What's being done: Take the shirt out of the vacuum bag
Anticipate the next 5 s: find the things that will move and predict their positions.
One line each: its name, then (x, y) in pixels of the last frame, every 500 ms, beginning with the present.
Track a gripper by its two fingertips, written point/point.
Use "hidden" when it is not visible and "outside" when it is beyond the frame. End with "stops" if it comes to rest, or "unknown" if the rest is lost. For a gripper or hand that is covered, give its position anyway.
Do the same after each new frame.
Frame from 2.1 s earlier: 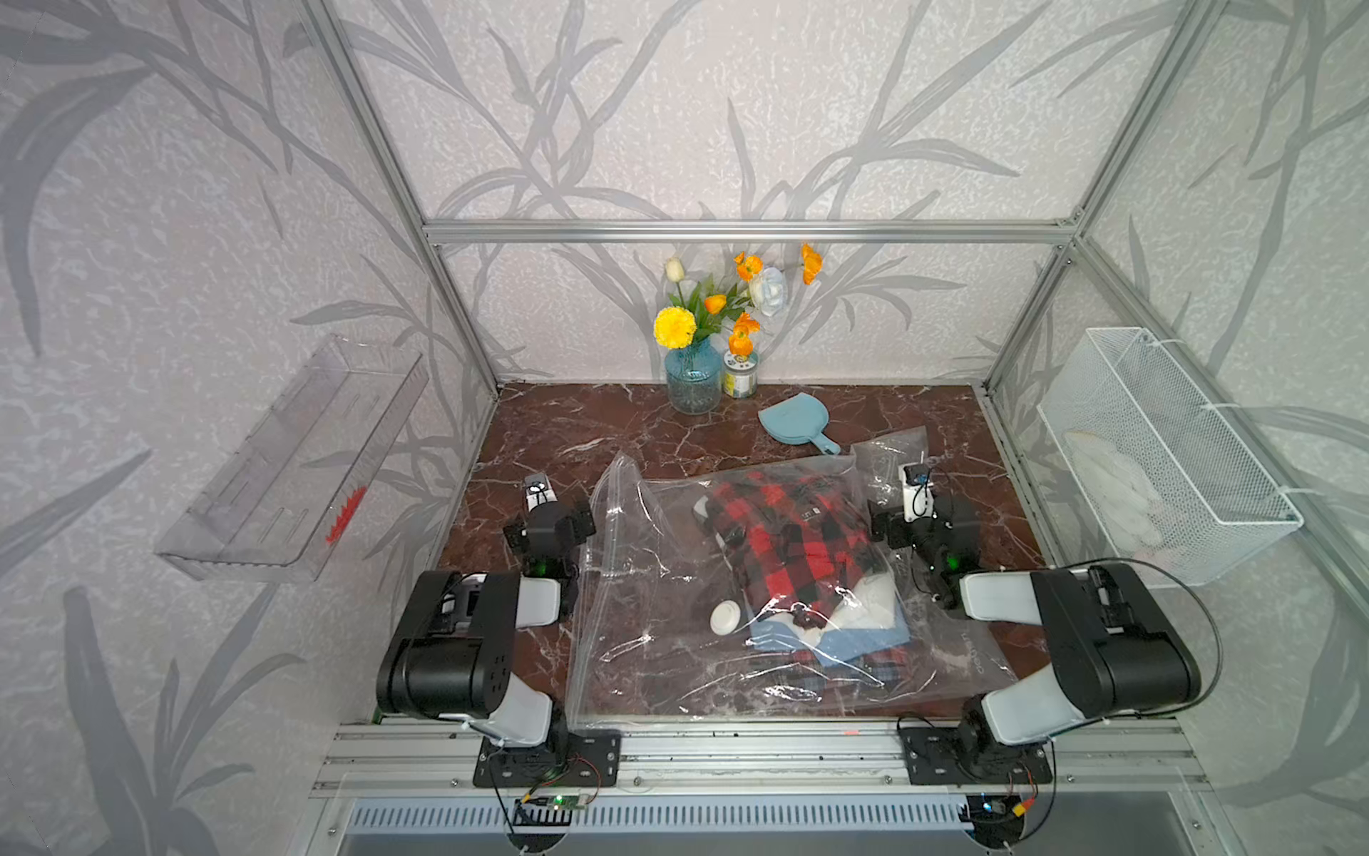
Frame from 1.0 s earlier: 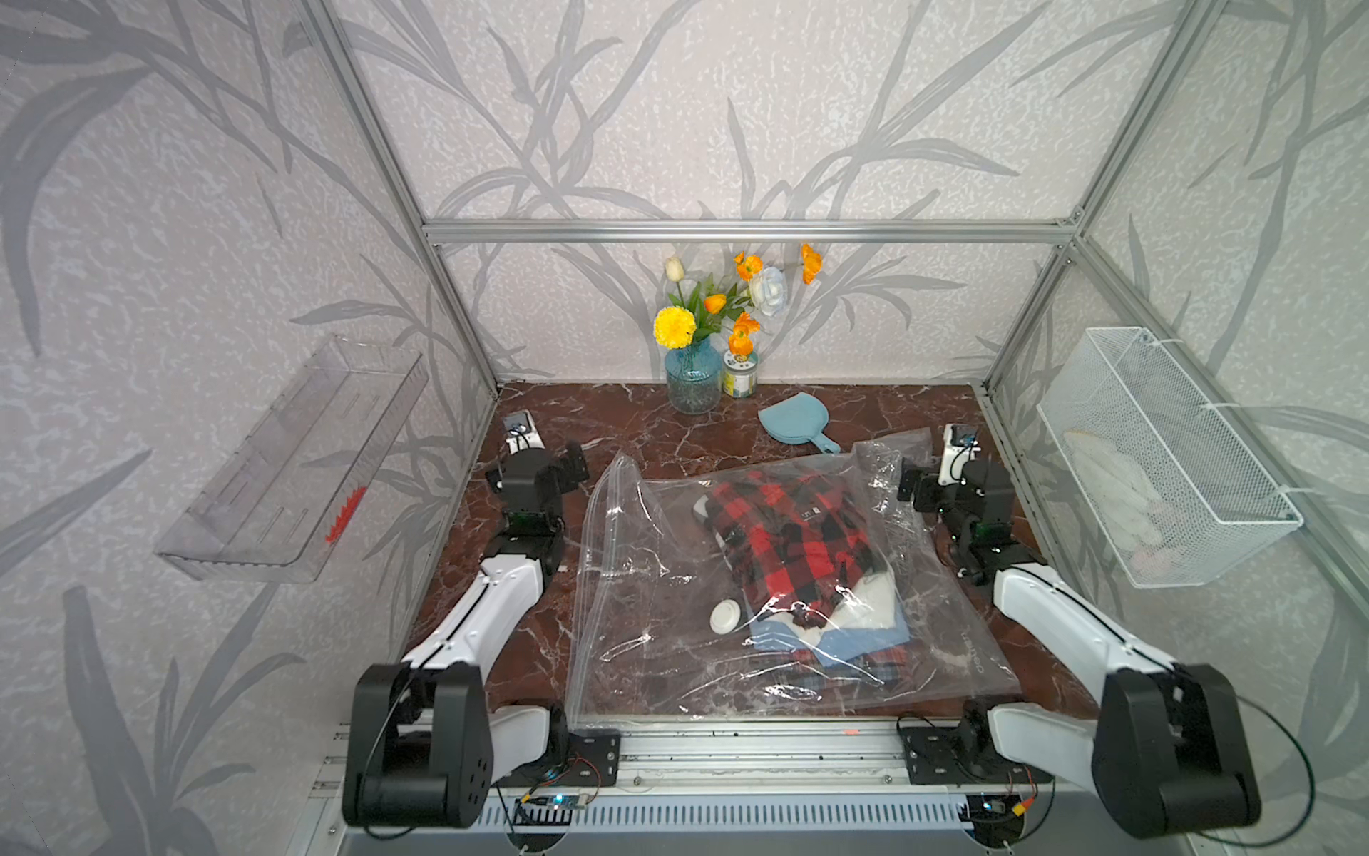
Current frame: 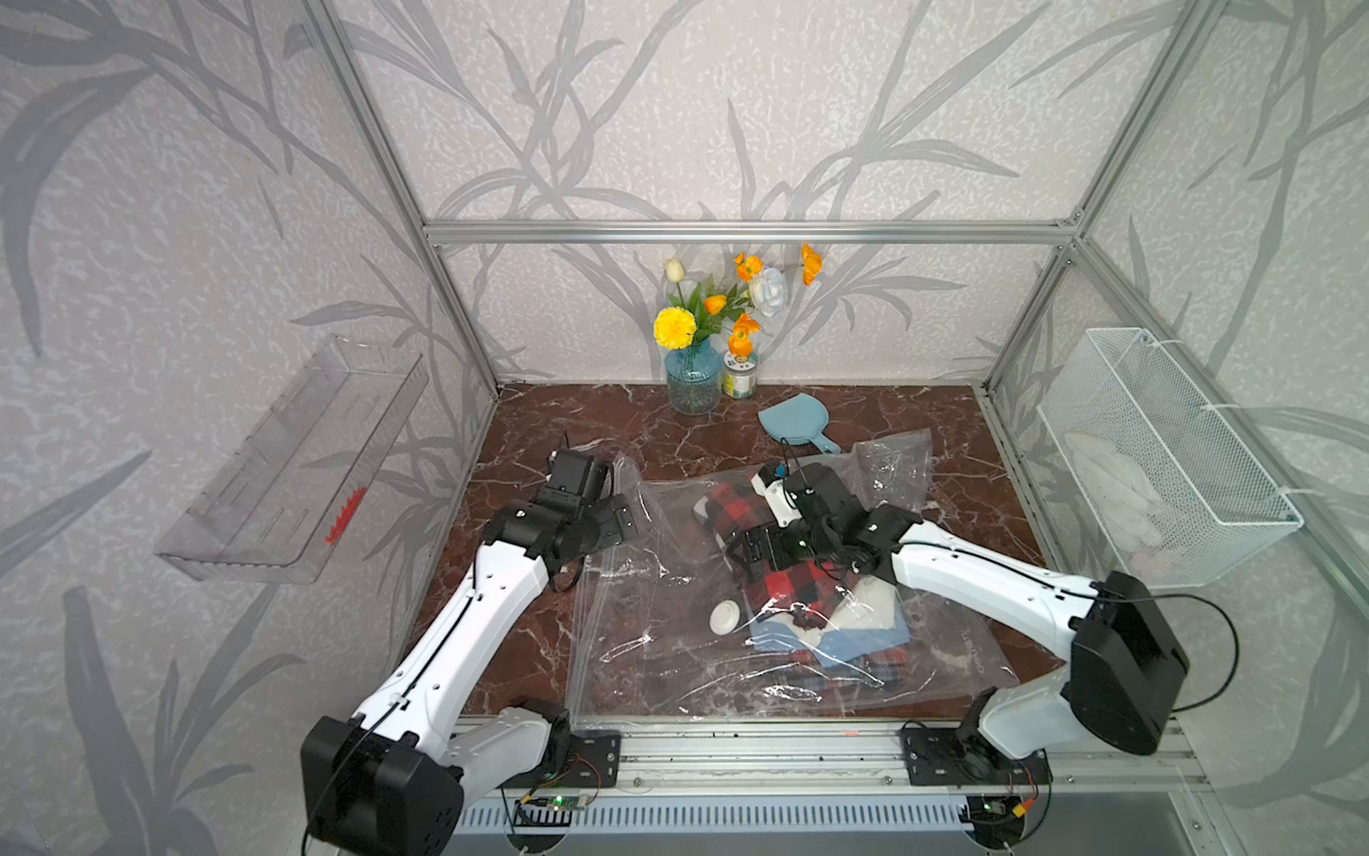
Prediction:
clear plastic vacuum bag: (779, 593) (779, 591) (797, 577) (813, 565) stops
red and black plaid shirt: (789, 541) (791, 540) (812, 533) (830, 526) stops
left gripper: (622, 499)/(633, 531) (618, 504)/(630, 540) (621, 511)/(630, 543) (625, 523)/(614, 550) (639, 523)/(598, 550) (664, 493)/(619, 521) (676, 479)/(632, 507) (683, 494)/(645, 516) (681, 503)/(649, 528) (678, 512)/(649, 541) (674, 520)/(650, 554)
right gripper: (738, 535)/(732, 561) (702, 543)/(710, 573) (722, 529)/(726, 559) (776, 514)/(782, 545) (841, 527)/(846, 559) (866, 550)/(867, 583) (868, 560)/(871, 593) (872, 559)/(871, 593) (872, 555)/(871, 590) stops

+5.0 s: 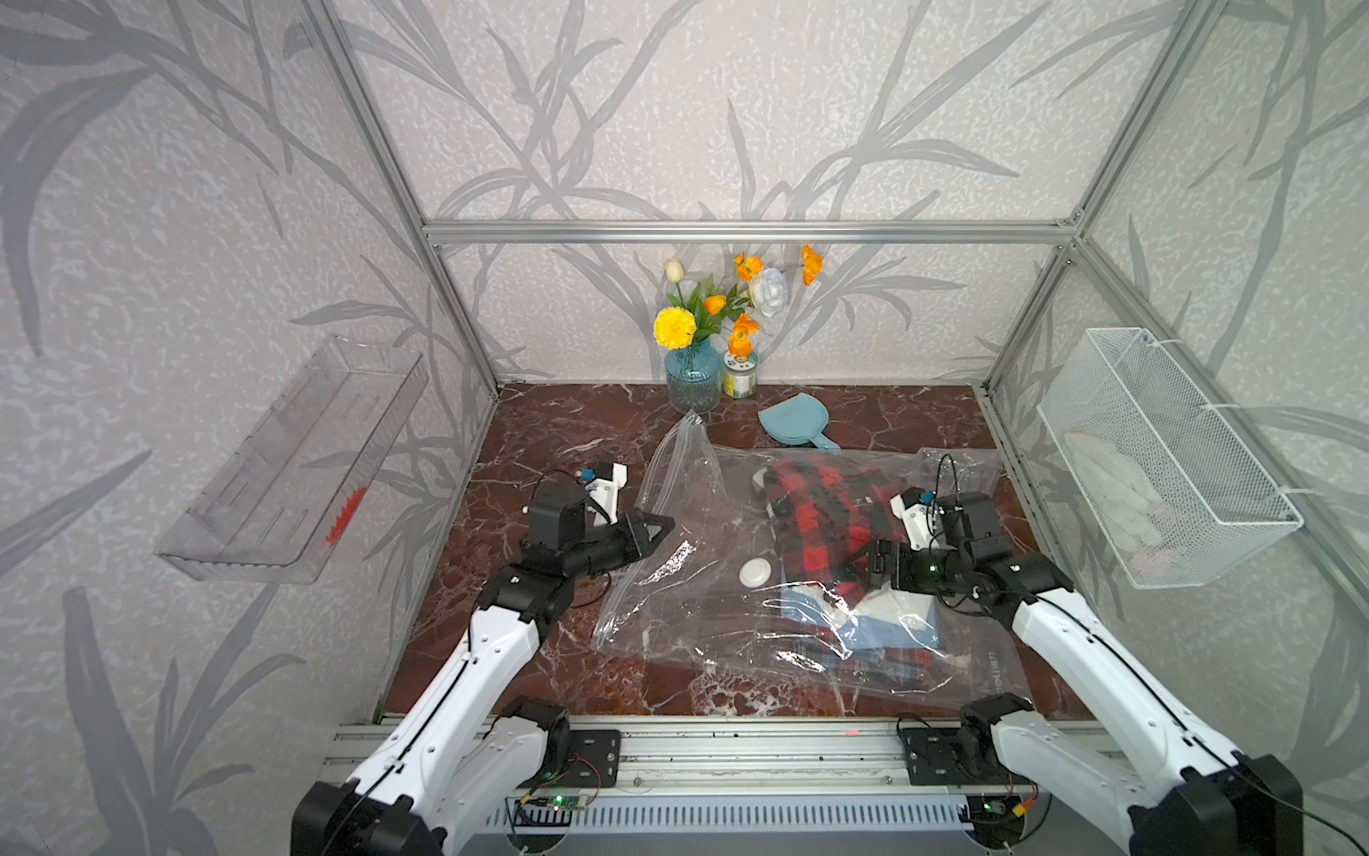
left gripper: (674, 520)/(650, 554) (652, 516)/(620, 546) (650, 514)/(616, 544) (681, 510)/(655, 547) (719, 500)/(691, 534) (729, 505)/(691, 535) (717, 523)/(673, 553) (718, 536)/(676, 562) (715, 537)/(673, 565) (710, 523)/(672, 555) (708, 510)/(682, 538)
right gripper: (871, 548)/(871, 584) (871, 549)/(871, 586) (868, 542)/(872, 577) (864, 525)/(879, 557) (875, 520)/(893, 549) (882, 515)/(899, 543) (821, 510)/(840, 538) (736, 496)/(749, 524) (692, 492)/(701, 515) (701, 492)/(707, 507) (700, 483)/(706, 493)

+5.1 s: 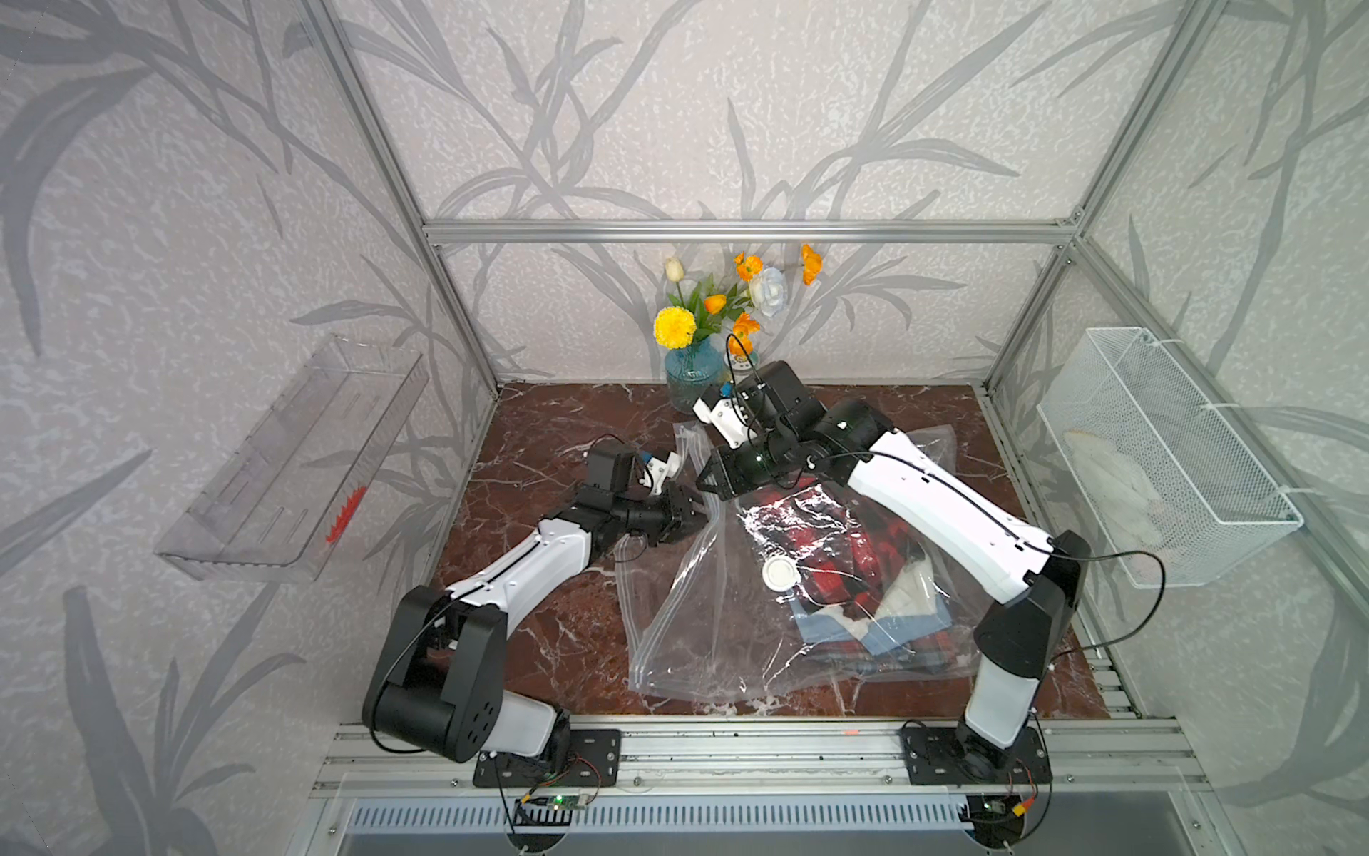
red and black plaid shirt: (826, 544) (826, 544) (826, 543) (828, 541) (823, 541) (796, 543) (754, 556) (696, 584) (622, 579) (565, 564) (553, 566)
left gripper: (708, 507)/(684, 535) (716, 506)/(701, 538) (725, 493)/(717, 523) (733, 480)/(729, 505) (724, 488)/(720, 500) (696, 512)/(691, 523) (661, 545)/(655, 558) (631, 561)/(624, 574) (574, 534)/(557, 559) (545, 492)/(526, 518) (570, 514)/(545, 541)
right gripper: (699, 481)/(706, 490) (698, 481)/(705, 490) (698, 479)/(705, 488) (703, 467)/(709, 476) (714, 456)/(724, 467) (752, 467)/(775, 487) (801, 483)/(823, 508) (816, 503)/(837, 526) stops

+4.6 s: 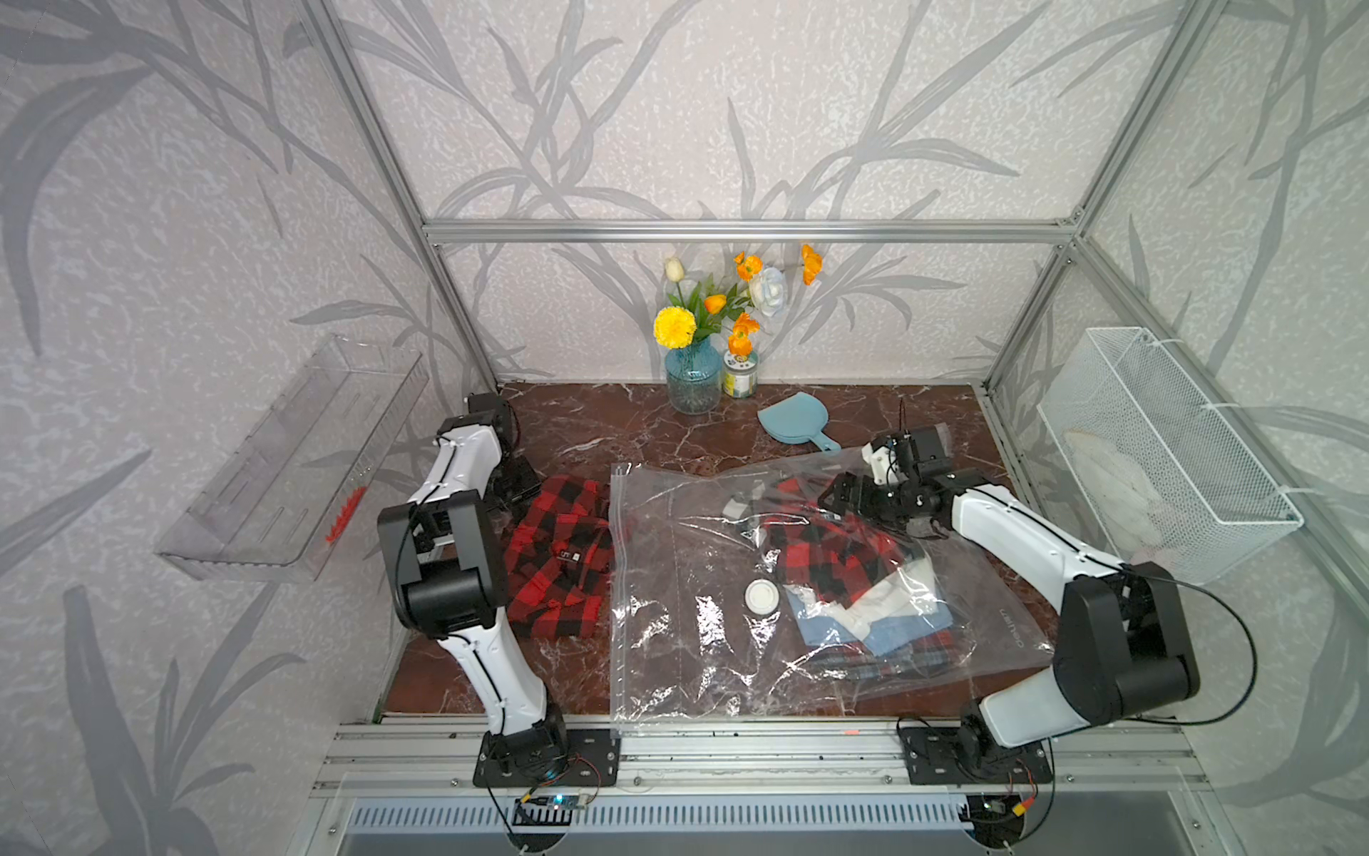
red and black plaid shirt: (554, 561) (553, 568) (551, 568) (545, 539) (540, 511) stops
left gripper: (541, 484)/(522, 509) (577, 522)/(550, 549) (605, 553)/(573, 581) (604, 556)/(569, 585) (603, 560)/(565, 590) (626, 570)/(588, 603) (602, 551)/(598, 586) (563, 519)/(591, 551) (556, 514)/(585, 546) (568, 518)/(590, 554) (587, 526)/(608, 552)
right gripper: (819, 494)/(841, 518) (811, 501)/(831, 526) (804, 508)/(824, 533) (805, 509)/(825, 536) (806, 511)/(825, 539) (741, 547)/(765, 568) (661, 582)/(684, 600) (603, 608)/(626, 632) (596, 612)/(618, 633) (634, 604)/(652, 617) (659, 586)/(670, 596)

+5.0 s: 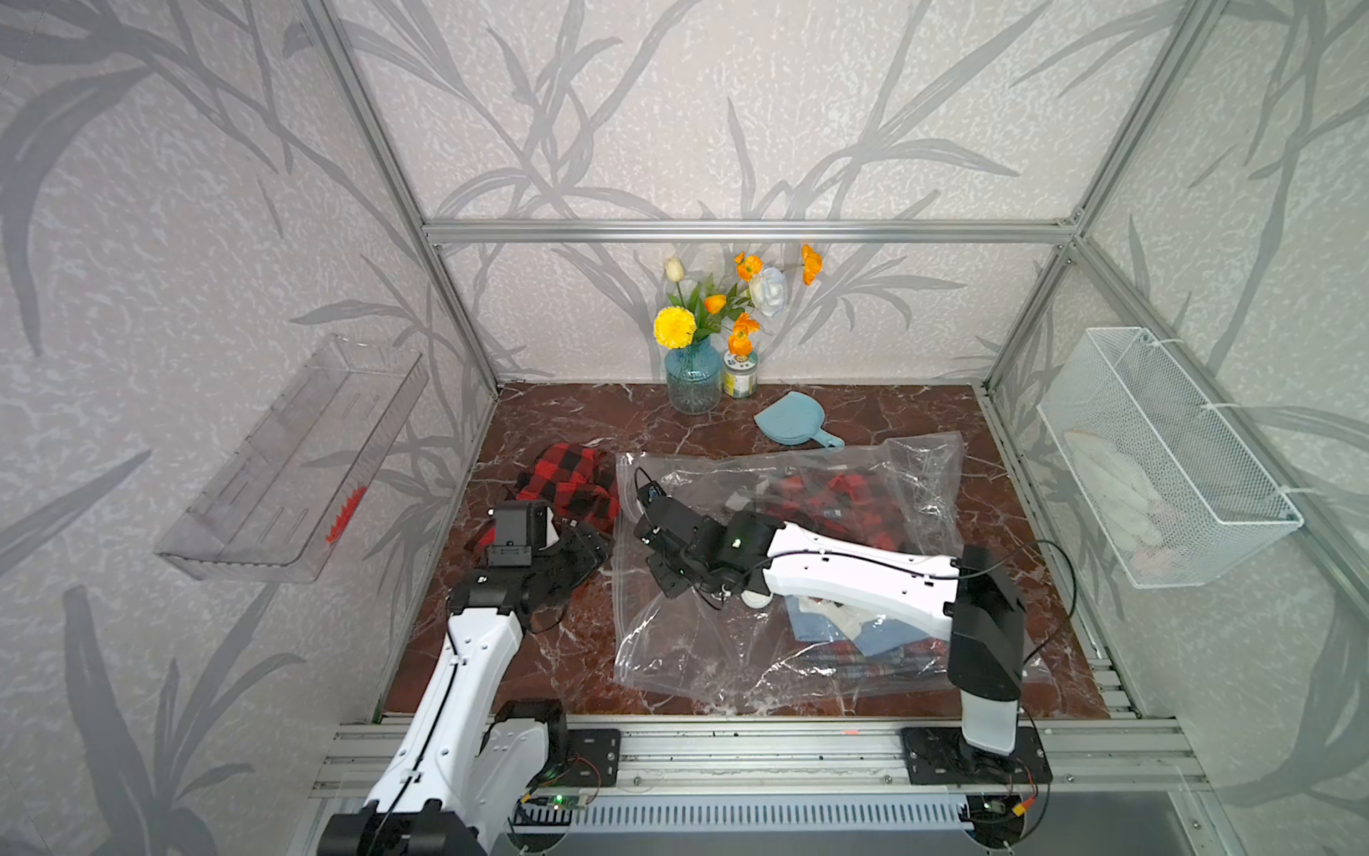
left gripper: (588, 526)/(610, 552) (621, 530)/(636, 549) (646, 529)/(654, 554) (671, 527)/(673, 557) (692, 509)/(699, 537) (708, 474)/(724, 499) (724, 454)/(744, 475) (742, 456)/(755, 479) (747, 469)/(750, 502) (746, 477)/(745, 512) (733, 503)/(726, 524)
right gripper: (661, 584)/(672, 595) (661, 585)/(672, 595) (669, 587)/(679, 596) (677, 588)/(687, 597) (684, 587)/(695, 595) (691, 585)/(702, 593) (700, 587)/(711, 596) (735, 559)/(759, 586) (811, 538)/(828, 573) (843, 535)/(854, 569) (853, 543)/(861, 572)

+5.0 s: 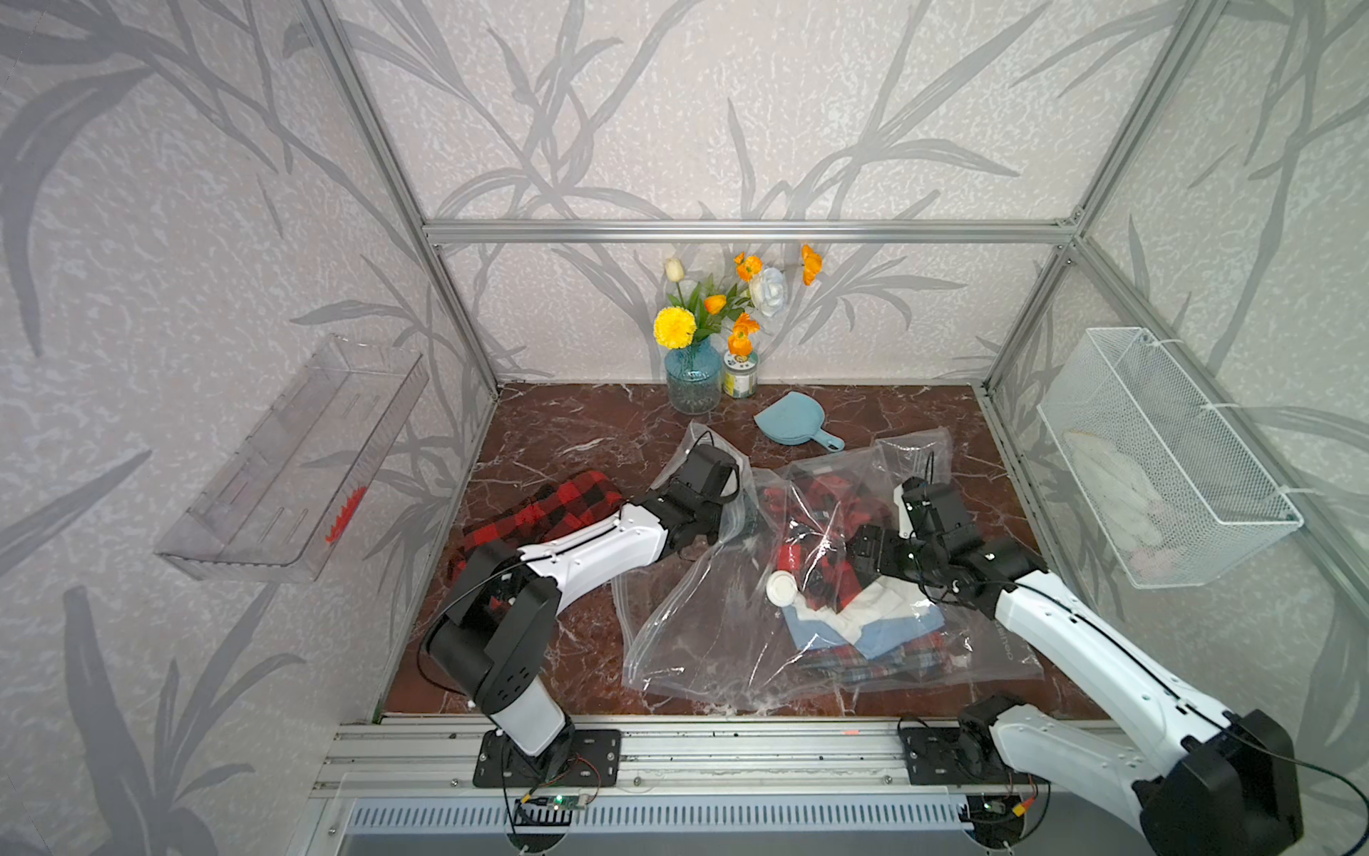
clear plastic vacuum bag: (811, 574) (809, 574) (802, 579) (795, 585) (792, 588) (791, 588) (793, 586) (786, 590) (781, 593) stops
red and black plaid shirt: (826, 535) (817, 537) (786, 543) (755, 549) (747, 552) (747, 552) (749, 549) (744, 559) (738, 565) (731, 568) (713, 573)
left gripper: (734, 503)/(727, 524) (721, 503)/(712, 520) (692, 527)/(684, 542) (663, 552)/(656, 565) (652, 562)/(640, 585) (668, 537)/(653, 569) (672, 532)/(657, 559) (658, 548)/(644, 569) (652, 554)/(637, 574) (647, 557)/(633, 574) (635, 556)/(624, 571)
right gripper: (851, 541)/(860, 571) (873, 561)/(877, 582) (875, 566)/(880, 586) (877, 570)/(883, 590) (872, 565)/(878, 586) (869, 561)/(876, 583) (853, 555)/(863, 578) (828, 552)/(839, 574) (806, 550)/(819, 574) (814, 554)/(825, 575) (821, 556)/(830, 575)

